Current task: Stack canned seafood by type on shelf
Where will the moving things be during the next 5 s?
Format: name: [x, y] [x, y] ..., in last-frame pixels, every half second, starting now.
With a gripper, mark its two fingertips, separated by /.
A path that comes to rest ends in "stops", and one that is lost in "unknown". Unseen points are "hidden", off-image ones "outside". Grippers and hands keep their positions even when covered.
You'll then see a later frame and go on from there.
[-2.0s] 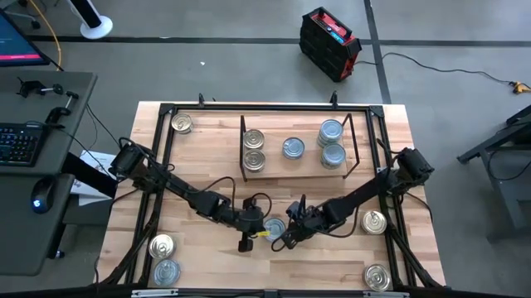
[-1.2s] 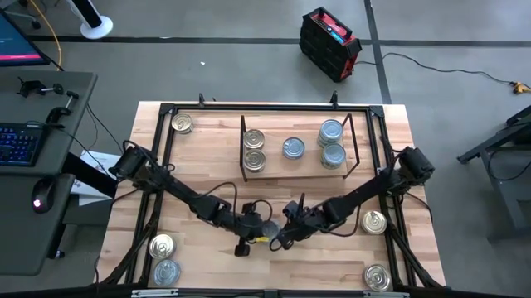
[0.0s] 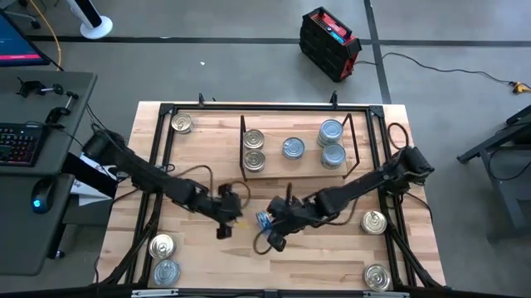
blue seafood can: [265, 221] [265, 219] hidden hidden hidden hidden hidden [292, 144] stops
robot's left gripper: [243, 215]/[243, 215] [237, 203]/[237, 203] [237, 203]/[237, 203] [240, 203]/[240, 203] [236, 183]/[236, 183] [228, 172]/[228, 172] stops
robot's right gripper: [268, 228]/[268, 228] [266, 219]/[269, 217] [259, 226]/[272, 218] [259, 226]/[269, 219] [300, 225]/[304, 220] [295, 211]/[299, 212] [291, 150]/[292, 154] [292, 141]/[294, 147] [292, 143]/[296, 152] stops

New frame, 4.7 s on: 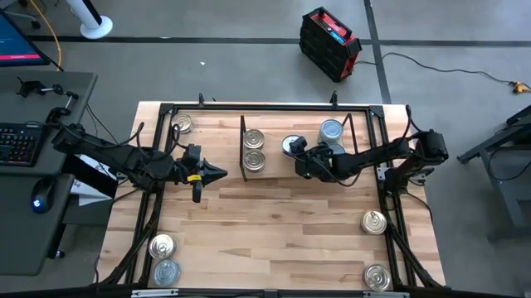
gold-lidded seafood can: [373, 223] [373, 223] [373, 223] [373, 223] [373, 223] hidden hidden hidden [270, 222] [267, 221] [263, 220]
robot's left gripper: [227, 173]/[227, 173] [227, 173]/[227, 173] [227, 173]/[227, 173] [227, 173]/[227, 173] [227, 173]/[227, 173] [227, 173]/[227, 173] [227, 184]/[227, 184] [237, 218]/[237, 218] [241, 222]/[241, 222] [252, 219]/[252, 219] [252, 214]/[252, 214]
robot's right gripper: [290, 144]/[294, 153] [294, 141]/[301, 151] [296, 145]/[305, 156] [287, 184]/[300, 183] [321, 251]/[332, 243] [369, 227]/[370, 226] [377, 224]/[377, 224] [346, 234]/[346, 234] [276, 225]/[276, 225] [282, 221]/[282, 221] [270, 218]/[270, 218]

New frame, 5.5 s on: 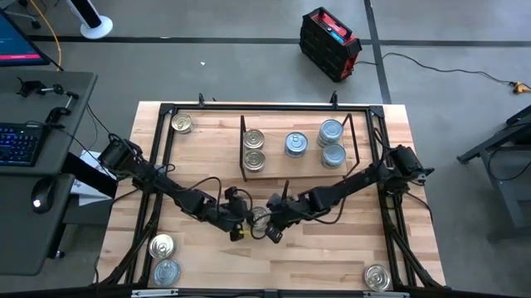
gold-lidded seafood can: [259, 219] [258, 221] [258, 223] [258, 220] [259, 217] [259, 216] hidden hidden hidden [256, 140] hidden
robot's left gripper: [252, 215]/[252, 215] [252, 215]/[252, 215] [253, 215]/[253, 215] [253, 215]/[253, 215] [240, 214]/[240, 214] [228, 227]/[228, 227] [230, 235]/[230, 235] [214, 205]/[214, 205] [199, 180]/[199, 180] [203, 180]/[203, 180] [207, 167]/[207, 167]
robot's right gripper: [267, 224]/[267, 224] [261, 222]/[261, 222] [257, 218]/[257, 218] [256, 211]/[256, 211] [257, 214]/[257, 213] [268, 219]/[259, 200] [265, 221]/[253, 205] [262, 217]/[257, 209] [279, 194]/[278, 184] [269, 143]/[268, 134] [295, 138]/[295, 129]

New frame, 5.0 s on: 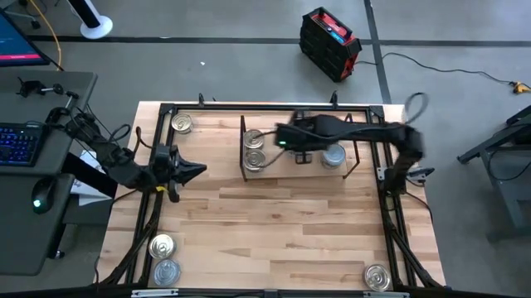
gold-lidded seafood can: hidden [270, 135] [258, 133] [255, 136] stops
robot's left gripper: [207, 167]/[207, 167] [209, 158]/[209, 158] stops
robot's right gripper: [295, 138]/[295, 129] [274, 140]/[273, 130] [260, 136]/[258, 127] [257, 140]/[254, 130] [258, 142]/[256, 125] [258, 151]/[255, 132] [258, 150]/[257, 130] [252, 147]/[253, 126] [259, 137]/[263, 117] [272, 138]/[283, 123] [265, 144]/[277, 129]

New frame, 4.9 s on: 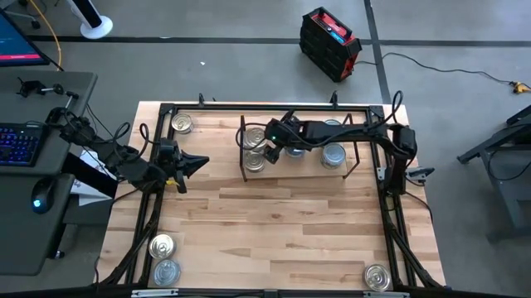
gold-lidded seafood can: [182, 123] [182, 123] [182, 123] [182, 123] [182, 123] [182, 123] [184, 127] [185, 151] [209, 178] [239, 205] [263, 226]
robot's left gripper: [209, 158]/[209, 158] [209, 158]/[209, 158] [211, 162]/[211, 162] [213, 144]/[213, 144] [192, 115]/[192, 115] [185, 116]/[185, 116] [185, 124]/[185, 124] [188, 151]/[188, 151] [193, 190]/[193, 190] [246, 232]/[246, 232] [262, 224]/[262, 224]
robot's right gripper: [267, 146]/[279, 131] [260, 136]/[273, 122] [282, 161]/[292, 145] [312, 205]/[325, 189] [341, 219]/[361, 210] [345, 224]/[347, 224] [342, 224]/[343, 224] [339, 221]/[339, 221] [339, 221]/[339, 221] [338, 221]/[338, 221] [302, 226]/[302, 226]

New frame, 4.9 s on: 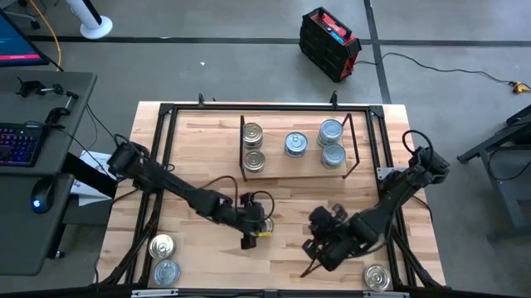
gold-lidded seafood can: [263, 226] [262, 226] [261, 226] [257, 230] [254, 234] [253, 235] [254, 235] hidden hidden [262, 167] [255, 159]
robot's left gripper: [265, 225]/[265, 225] [253, 224]/[253, 224] [250, 223]/[250, 223] [250, 228]/[250, 228] [245, 225]/[245, 225] [223, 212]/[223, 212] [219, 231]/[219, 232] [218, 216]/[218, 216] [202, 174]/[202, 174] stops
robot's right gripper: [310, 226]/[310, 226] [286, 235]/[286, 235] [275, 224]/[275, 224] [269, 225]/[269, 225] [262, 226]/[262, 226] [254, 235]/[252, 226] [260, 241]/[250, 223] [261, 241]/[254, 227] [271, 210]/[269, 200] [262, 168]/[262, 160] [255, 161]/[254, 153]

